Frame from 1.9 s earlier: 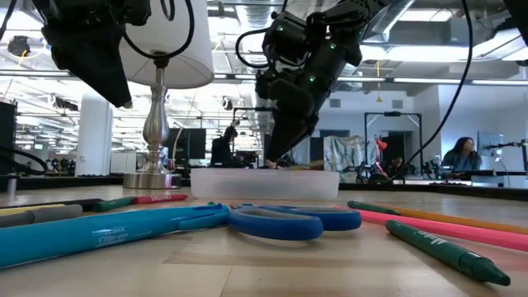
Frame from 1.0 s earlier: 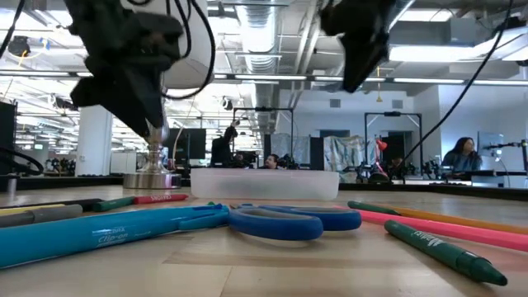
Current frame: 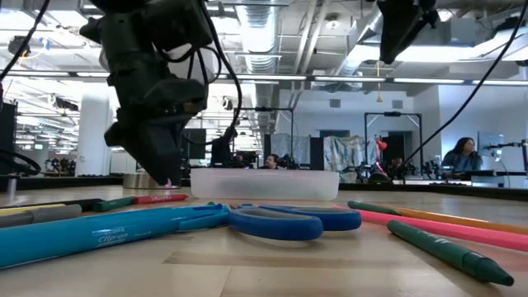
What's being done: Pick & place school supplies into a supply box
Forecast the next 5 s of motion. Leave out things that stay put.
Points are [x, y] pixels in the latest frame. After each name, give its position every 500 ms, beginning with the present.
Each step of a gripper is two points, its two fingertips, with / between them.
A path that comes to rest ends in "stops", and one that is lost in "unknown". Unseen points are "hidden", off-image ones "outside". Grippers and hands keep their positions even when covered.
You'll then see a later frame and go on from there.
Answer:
red crayon: [159, 199] [150, 200] [146, 199] [124, 198] [121, 198] [124, 197] [128, 198] [132, 198] [139, 194] [153, 185] [237, 143]
robot's left gripper: [166, 184]/[175, 181] [156, 205]/[164, 204] [142, 202]/[149, 203] [113, 198]/[121, 199] [110, 201]/[119, 202] [115, 202]/[118, 203] [122, 201]/[122, 202] [133, 201]/[131, 202] [133, 202]/[132, 202] [147, 187]/[146, 187] [231, 146]/[231, 146]
robot's right gripper: [383, 61]/[387, 64] [381, 61]/[386, 64] [381, 63]/[386, 65] [379, 64]/[384, 66] [378, 64]/[382, 66] [376, 63]/[380, 65] [376, 63]/[380, 65] [372, 62]/[377, 64] stops

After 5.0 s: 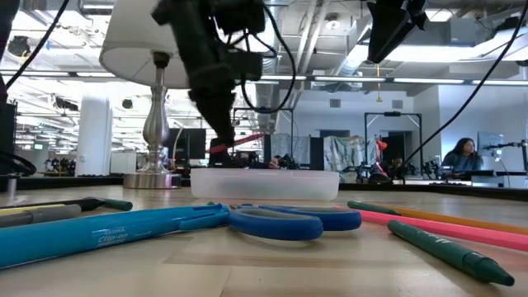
orange pencil: [452, 219] [452, 219] [452, 219] [452, 219] [452, 219] [452, 219] [452, 219] [451, 218] [458, 215] [473, 211] [473, 207]
robot's left gripper: [231, 146]/[231, 146] [228, 172]/[229, 172] [228, 171]/[230, 171] [227, 108]/[227, 105] [204, 86]/[203, 84] [199, 88]/[198, 86] [198, 88]/[198, 85] [198, 88]/[198, 85] [196, 84]/[196, 81] [194, 79]/[194, 76] [192, 74]/[193, 71]
robot's right gripper: [370, 61]/[375, 63] [368, 57]/[373, 60] [371, 53]/[377, 58] [384, 76]/[390, 86] [393, 123]/[403, 134] [415, 189]/[429, 196] [411, 223]/[426, 229] [447, 237]/[456, 239] [477, 242]/[481, 242] outside outside

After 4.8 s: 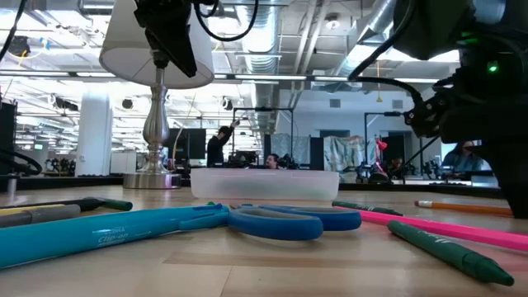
orange pencil: [477, 210] [467, 203] [448, 182] [381, 151] [301, 128] [278, 145] hidden hidden hidden hidden hidden
robot's left gripper: [193, 76]/[194, 73] [192, 73]/[193, 70] [189, 75]/[190, 72] [158, 76]/[160, 75] [137, 62]/[139, 61] [121, 56]/[124, 55] [120, 56]/[124, 56] [120, 57]/[123, 56] [134, 53]/[132, 50] [130, 96]/[121, 92] [104, 158]/[87, 157]
robot's right gripper: outside [523, 221]/[523, 220] [459, 188]/[459, 188] [355, 142]/[355, 142] [287, 125]/[287, 125] [274, 149]/[274, 149] [274, 154]/[274, 154] [274, 150]/[277, 151] [309, 103]/[311, 104] [368, 51]/[369, 55] [396, 31]/[397, 35]

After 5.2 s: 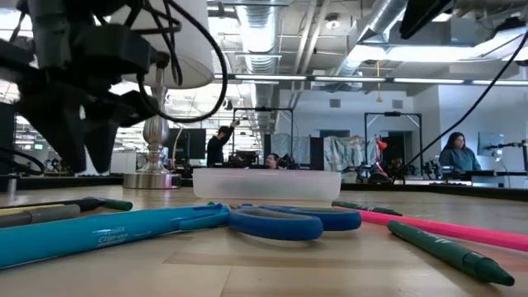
green crayon: [109, 204] [109, 204] [109, 204] [120, 201] [125, 201] [131, 200] [136, 195] [173, 164] [207, 155] [230, 150] hidden
robot's left gripper: [103, 172]/[85, 171] [123, 180]/[106, 179] [111, 208]/[92, 208] [116, 209]/[113, 209] [124, 208]/[123, 209] [126, 207]/[124, 208] [133, 202]/[131, 203] [176, 167]/[176, 167] [226, 152]/[226, 152] [231, 151]/[232, 151] [240, 145]/[244, 143]
robot's right gripper: [403, 35]/[404, 39] [421, 42]/[422, 47] [428, 50]/[429, 54] [422, 53]/[423, 57] [417, 54]/[419, 58] [414, 55]/[415, 59] [412, 56]/[414, 59] [411, 57]/[413, 60] [402, 52]/[404, 56] [399, 50]/[401, 54] [394, 48]/[397, 52]

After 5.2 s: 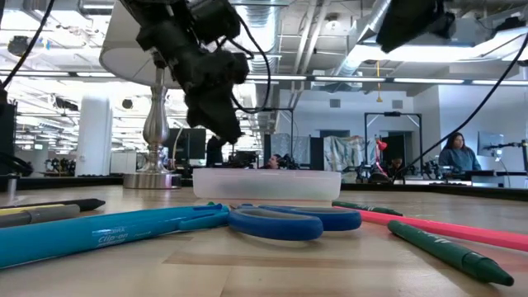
green crayon: [366, 209] [367, 209] [370, 209] [377, 209] [376, 209] [381, 210] [411, 211] [437, 212] [455, 212] [445, 197] [399, 153]
robot's left gripper: [237, 141]/[240, 137] [212, 118]/[214, 114] [198, 121]/[200, 118] stops
robot's right gripper: [379, 46]/[383, 53] [359, 98]/[366, 104] [356, 145]/[364, 151] [359, 181]/[369, 186] [359, 187]/[368, 191] [364, 218]/[373, 220] [413, 231]/[415, 231] [463, 228]/[465, 227] [467, 227]/[468, 226] [436, 199]/[436, 199] [401, 163]/[401, 163]

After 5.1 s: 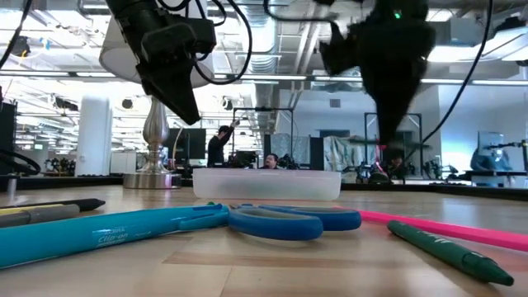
green crayon: [389, 144] [304, 116] [299, 153] hidden hidden hidden hidden hidden hidden hidden hidden
gray pen: [40, 217] [40, 217] [40, 217] [40, 217] [40, 217] [40, 217] [40, 217] [42, 217] [54, 218] [61, 219] [45, 222]
robot's left gripper: [194, 123]/[197, 121] [191, 121]/[194, 119] [175, 116]/[178, 113] [169, 116]/[173, 114] [134, 122]/[139, 114] [78, 127]/[91, 119] [51, 180]/[66, 175] [57, 202]/[72, 199] [49, 211]/[63, 210] [42, 212]/[49, 212] [62, 207]/[63, 208]
robot's right gripper: [385, 147]/[385, 147] [302, 116]/[302, 116] [299, 161]/[300, 161] [296, 160]/[299, 161] [296, 123]/[303, 126] [321, 85]/[326, 87] [328, 82]/[332, 84] stops

